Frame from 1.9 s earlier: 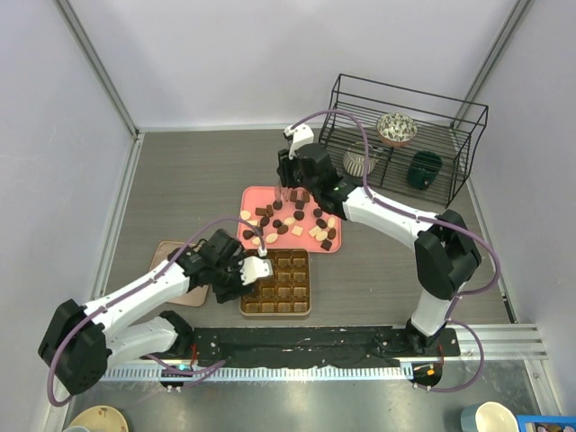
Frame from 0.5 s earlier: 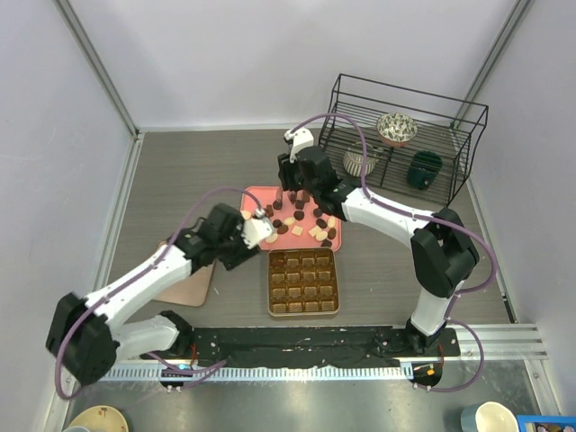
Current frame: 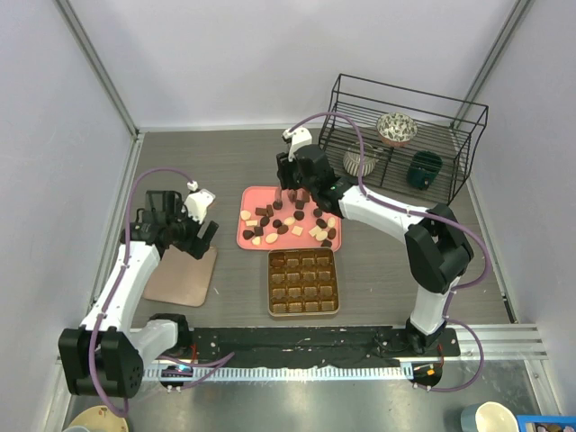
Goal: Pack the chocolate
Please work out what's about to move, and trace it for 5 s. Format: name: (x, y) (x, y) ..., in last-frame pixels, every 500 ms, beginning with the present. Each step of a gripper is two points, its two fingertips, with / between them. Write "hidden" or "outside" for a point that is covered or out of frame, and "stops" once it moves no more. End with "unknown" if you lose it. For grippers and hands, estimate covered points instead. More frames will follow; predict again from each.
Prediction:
metal tongs: (285, 177) (282, 178) (281, 178) (282, 178) (291, 194) (301, 225) (298, 227) (287, 216) (273, 194) (271, 181) (271, 181)
dark chocolate piece: (277, 205) (277, 205) (278, 205) (281, 202) (288, 218) (296, 247) (297, 257) (295, 260) stops
robot's left gripper: (186, 232)/(209, 247) (187, 233)/(210, 248) (187, 238)/(210, 253) (187, 241)/(209, 255) (186, 242)/(207, 255) (184, 244)/(206, 257) (181, 244)/(208, 258) stops
robot's right gripper: (279, 174)/(291, 169) (275, 176)/(287, 171) (275, 174)/(284, 171) (276, 174)/(282, 171) (280, 185)/(287, 181) (297, 226)/(303, 221) (290, 231)/(301, 224) (284, 221)/(295, 214) (264, 184)/(275, 177) (264, 178)/(274, 172) (263, 177)/(273, 172)

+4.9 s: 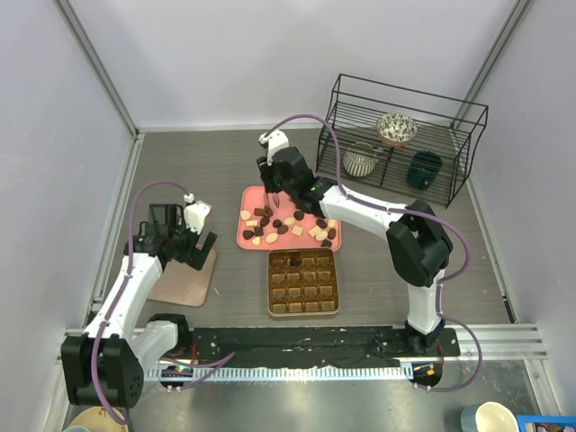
metal tongs: (271, 181) (271, 181) (270, 176) (269, 177) (270, 181) (273, 182) (276, 183) (292, 178) (310, 222) (309, 228) (300, 220)
brown rectangular chocolate: (269, 211) (269, 211) (269, 211) (269, 211) (269, 211) (274, 209) (280, 207) (297, 204) (313, 251) (312, 258) (309, 260)
robot's right gripper: (263, 177)/(273, 172) (263, 177)/(273, 172) (262, 173)/(273, 168) (262, 172)/(272, 167) (262, 179)/(272, 174) (267, 177)/(277, 172) (271, 179)/(279, 175) (284, 175)/(290, 172) (306, 217)/(313, 214) (302, 221)/(311, 216) (298, 218)/(309, 212)

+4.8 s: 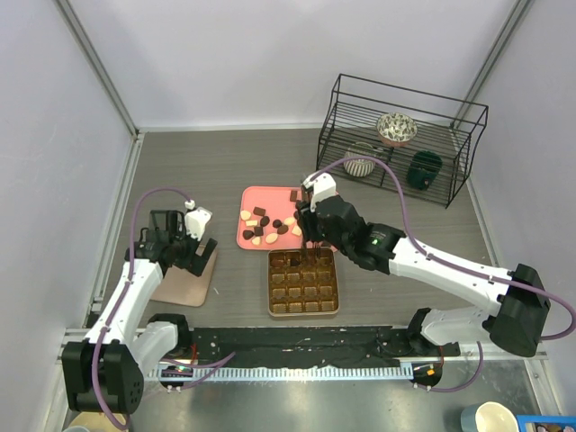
metal tongs: (309, 227) (281, 205) (260, 185) (258, 180) (257, 178) (262, 180) (271, 189) (279, 197) (283, 201) stops
brown rectangular chocolate: (260, 212) (260, 212) (260, 212) (260, 212) (261, 212) (269, 213) stops
robot's left gripper: (177, 249)/(204, 264) (177, 249)/(204, 264) (177, 249)/(204, 264) (176, 249)/(203, 264) (175, 249)/(202, 264) (174, 248)/(201, 263) (173, 248)/(201, 263) (175, 233)/(203, 249) (177, 237)/(204, 253) (223, 189)/(238, 209) (243, 201)/(249, 214)
robot's right gripper: (299, 222)/(311, 216) (271, 191)/(281, 186) (251, 182)/(263, 176) (247, 173)/(259, 167) (248, 178)/(260, 172) (258, 192)/(269, 186) (266, 198)/(277, 192) (280, 163)/(293, 159) (285, 191)/(293, 187) (307, 184)/(317, 181) (318, 185)/(328, 183)

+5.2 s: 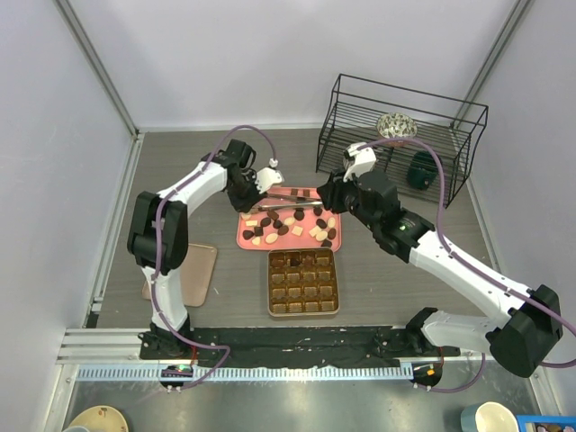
metal tongs: (283, 201) (284, 197) (284, 194) (283, 175) (286, 160) (295, 162) (306, 168) (308, 170) (308, 171) (313, 173) (319, 174)
robot's left gripper: (246, 206)/(249, 212) (248, 215)/(248, 215) (249, 218)/(249, 219) (242, 211)/(243, 211) (251, 202)/(251, 202) (260, 210)/(260, 210) (269, 217)/(269, 217) (271, 220)/(271, 220) (271, 220)/(271, 220) (270, 212)/(267, 234) (229, 224)/(245, 246)
robot's right gripper: (318, 189)/(328, 187) (317, 193)/(326, 191) (315, 196)/(326, 193) (305, 202)/(329, 193) (303, 201)/(323, 190) (302, 178)/(317, 163) (303, 173)/(311, 154) (299, 174)/(302, 161) (300, 171)/(302, 165) (307, 170)/(310, 166) (313, 173)/(317, 169)

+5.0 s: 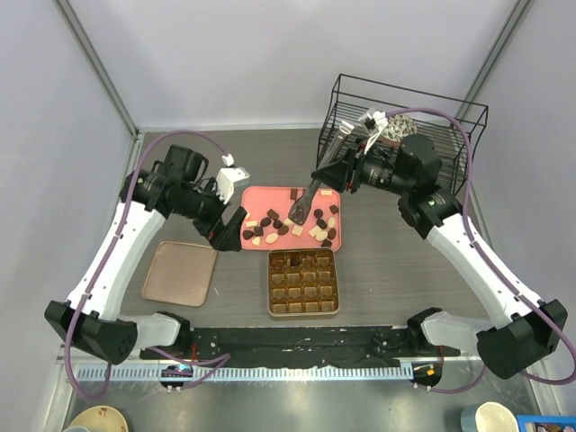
metal tongs: (320, 175) (293, 182) (283, 179) (274, 177) (265, 175) (265, 178) (269, 183) (274, 191) (278, 188) (289, 180) (328, 203)
brown rectangular chocolate: (273, 214) (273, 214) (273, 214) (273, 214) (273, 214) (273, 214) (273, 214) (275, 215) (281, 211) (289, 202) (318, 224)
robot's left gripper: (224, 225)/(242, 247) (198, 222)/(225, 241) (191, 223)/(221, 239) (184, 224)/(215, 239) (179, 226)/(210, 241) (178, 225)/(209, 241) (178, 225)/(208, 241) (177, 224)/(208, 241) (178, 225)/(209, 241) (178, 225)/(209, 242) (188, 228)/(216, 245)
robot's right gripper: (313, 173)/(318, 169) (288, 179)/(293, 176) (276, 165)/(282, 163) (263, 170)/(270, 166) (258, 173)/(269, 168) (260, 177)/(271, 172) (263, 183)/(275, 178) (269, 188)/(279, 184) (271, 185)/(279, 181) (281, 169)/(289, 166) (322, 194)/(329, 192)

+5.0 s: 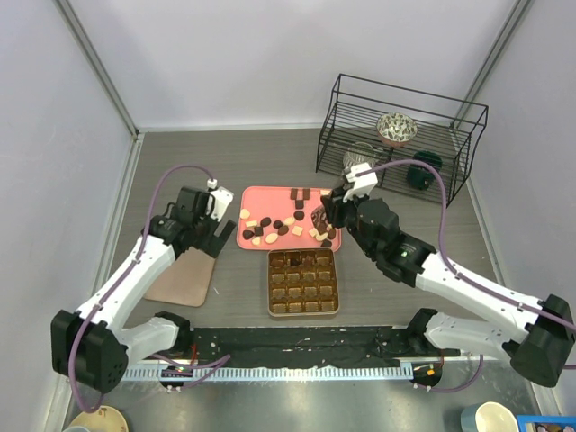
metal tongs: (332, 205) (334, 222) (332, 224) (321, 210) (304, 186) (293, 171) (293, 172) (286, 177) (282, 178) (280, 202) (278, 234)
brown rectangular chocolate: (321, 226) (325, 248) (324, 257) (324, 260) (324, 260) (324, 260) (324, 260) (324, 260) (324, 260) hidden hidden
robot's right gripper: (324, 197)/(331, 195) (327, 217)/(334, 215) (323, 221)/(334, 217) (307, 197)/(321, 192) (294, 173)/(308, 169) (288, 164)/(301, 160) (288, 164)/(300, 161) (282, 170)/(293, 168) (279, 177)/(286, 174) (269, 194)/(277, 190) (274, 252)/(280, 246)

